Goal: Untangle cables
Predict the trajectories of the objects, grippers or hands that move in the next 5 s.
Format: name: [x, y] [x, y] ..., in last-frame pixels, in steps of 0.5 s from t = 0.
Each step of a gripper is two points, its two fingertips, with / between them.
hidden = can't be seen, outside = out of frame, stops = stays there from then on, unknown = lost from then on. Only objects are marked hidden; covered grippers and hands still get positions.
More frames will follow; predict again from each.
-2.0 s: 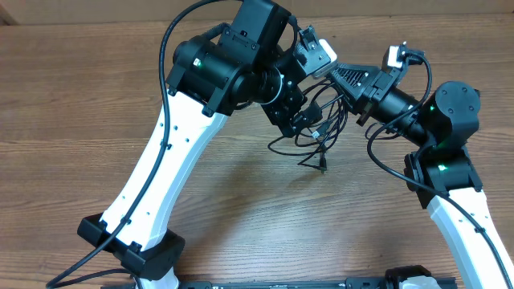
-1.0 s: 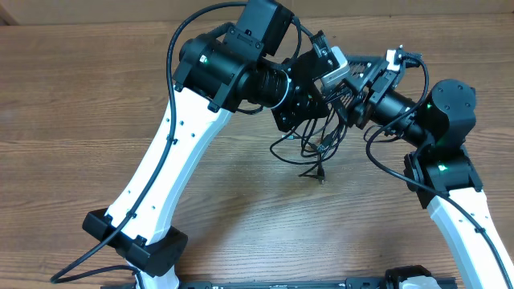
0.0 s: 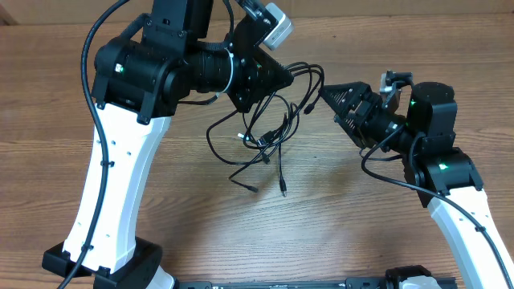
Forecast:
thick black cable with silver plugs: [283, 106] [299, 98] [315, 111] [288, 127] [266, 134] [267, 151] [269, 170] stops
short black USB cable: [271, 140] [283, 130] [305, 141] [285, 148] [267, 153] [263, 164] [259, 175] stops
long thin black cable: [252, 140] [265, 135] [287, 142] [280, 157] [269, 167] [266, 164] stops
robot's left gripper: [291, 79]/[292, 80] [307, 74]/[307, 74] [327, 92]/[328, 92] [282, 66]/[283, 66] [277, 63]/[277, 63] [246, 62]/[250, 63] [202, 83]/[237, 87] [214, 87]/[258, 94] stops
robot's right gripper: [321, 92]/[335, 114] [315, 99]/[331, 116] [336, 100]/[359, 124] [351, 117]/[378, 144] [318, 127]/[346, 139] [306, 143]/[330, 145] [308, 155]/[333, 161] [309, 155]/[335, 167] [286, 171]/[313, 170] [279, 177]/[302, 167] [276, 189]/[291, 176]

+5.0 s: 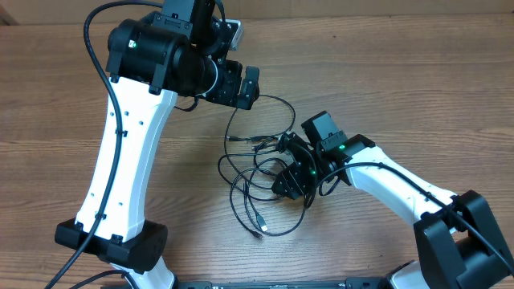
thick black cable with silver plugs: [267, 173] [267, 179] [267, 183] [270, 169] [276, 157] [281, 149] [284, 136] [287, 124] [286, 119] [287, 113] [284, 101]
short black USB cable: [259, 175] [260, 179] [263, 183] [269, 174] [275, 167] [278, 161] [279, 154] [279, 147] [279, 146] [280, 142] [279, 131]
long thin black cable: [264, 161] [264, 163] [264, 166] [267, 158] [264, 161] [261, 165] [261, 162] [260, 160] [259, 159] [259, 156] [257, 153]
robot's left gripper: [214, 87]/[258, 94] [214, 87]/[258, 94] [214, 87]/[258, 94] [214, 87]/[258, 94] [214, 87]/[258, 94] [214, 87]/[258, 94] [215, 85]/[259, 91] [250, 75]/[284, 94] [205, 57]/[250, 68] [243, 68]/[276, 91] [267, 52]/[291, 84]
robot's right gripper: [276, 189]/[291, 176] [274, 188]/[287, 174] [285, 189]/[285, 189] [285, 167]/[285, 167] [281, 147]/[281, 147] [285, 124]/[285, 124] [318, 81]/[318, 81] [303, 80]/[303, 80] [298, 94]/[298, 94] [304, 79]/[304, 79] [306, 64]/[306, 64]

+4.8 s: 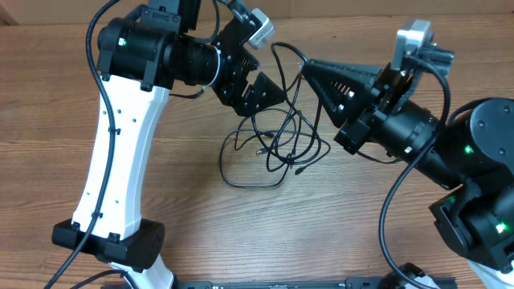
thick black cable with silver plugs: [289, 106] [277, 92] [249, 84] [252, 80] [254, 80] [246, 88] [247, 73] [261, 64] [261, 66] [257, 69] [254, 73]
short black USB cable: [284, 135] [271, 124] [215, 114] [203, 117] [211, 123] [221, 131] [227, 126] [248, 111] [255, 111] [257, 115] [260, 120]
long thin black cable: [260, 153] [252, 153] [223, 148] [214, 148] [212, 149] [212, 149] [214, 152] [226, 156] [234, 157] [241, 157] [248, 157]
robot's left gripper: [261, 68]/[286, 96] [244, 33]/[279, 59] [135, 32]/[187, 41] [188, 42]/[190, 43] [221, 62]/[222, 62] [228, 62]/[229, 62] [207, 49]/[208, 48] [249, 36]/[250, 36] [264, 30]/[264, 30] [235, 39]/[236, 38] [260, 51]/[261, 51]
robot's right gripper: [308, 65]/[308, 65] [301, 71]/[301, 71] [307, 76]/[307, 76] [336, 73]/[336, 73] [314, 67]/[314, 67] [294, 81]/[324, 89] [285, 97]/[312, 106] [276, 95]/[302, 105] [262, 102]/[289, 111] [256, 112]/[277, 109] [250, 98]/[264, 84]

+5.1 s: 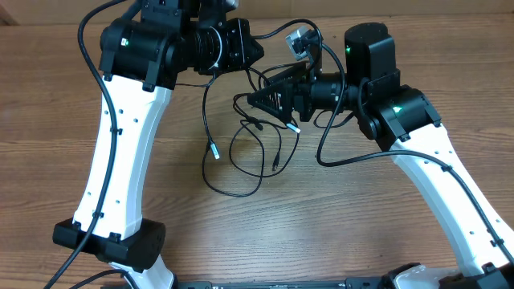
thick black cable with silver plugs: [253, 74] [248, 69] [244, 63] [239, 58] [247, 58] [215, 79] [222, 82] [222, 68] [202, 60] [157, 69] [113, 75]
short black USB cable: [261, 120] [256, 116] [251, 112] [246, 108] [244, 106] [218, 151] [212, 156] [210, 160] stops
robot's left gripper: [261, 52]/[262, 51] [249, 48]/[252, 46] [188, 47]/[189, 46] [189, 46]/[190, 46] [190, 47]/[190, 46] [191, 36]/[191, 35] [202, 31]/[203, 31] outside outside outside [19, 31]/[20, 31]
robot's right gripper: [251, 97]/[264, 84] [260, 97]/[260, 97] [281, 87]/[281, 87] [291, 90]/[291, 90] [300, 84]/[300, 84] [297, 68]/[314, 103] [294, 91]/[320, 105] [295, 110]/[323, 111] stops

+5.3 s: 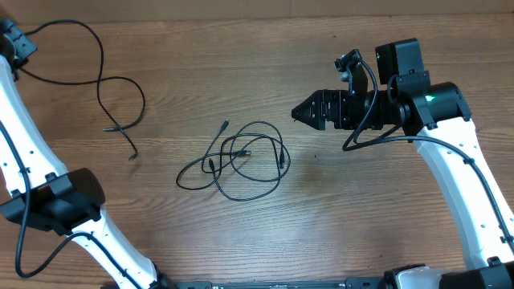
thick black cable with silver plugs: [87, 82] [66, 106] [55, 138] [50, 144] [47, 137] [44, 142] [40, 152] stops
robot's left gripper: [10, 59]/[11, 58] outside outside outside outside outside outside outside [64, 92]/[94, 72] [180, 66]/[211, 75] [192, 78]/[232, 92]
robot's right gripper: [295, 114]/[324, 115] [296, 114]/[326, 114] [296, 114]/[326, 114] [296, 113]/[326, 114] [296, 112]/[326, 113] [296, 113]/[326, 113] [296, 112]/[326, 113] [296, 112]/[326, 112] [296, 101]/[325, 104] [361, 78]/[384, 103] [374, 85]/[398, 110]

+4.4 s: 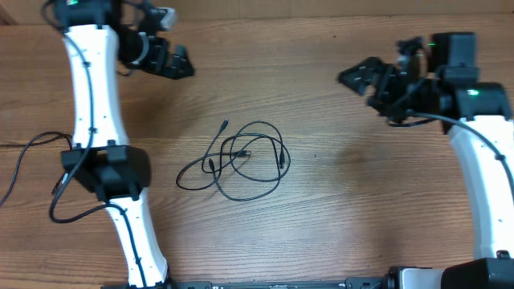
short black USB cable: [209, 162] [209, 162] [209, 162] [209, 162] [209, 162] [208, 163] [212, 158] [229, 126] [257, 72] [275, 50] [292, 43]
long thin black cable: [255, 161] [255, 161] [255, 161] [255, 161] [255, 161] [255, 161] [254, 162] [258, 153] [271, 135] [264, 115] [269, 100]
robot's left gripper: [166, 65]/[197, 71] [196, 70]/[233, 83] [181, 130]/[222, 141] [186, 159]/[226, 173] [190, 169]/[228, 181] [199, 176]/[220, 183] [207, 183]/[207, 183] [227, 116]/[227, 116] [234, 48]/[234, 48] outside outside
robot's right gripper: [345, 79]/[370, 100] [374, 84]/[397, 110] stops

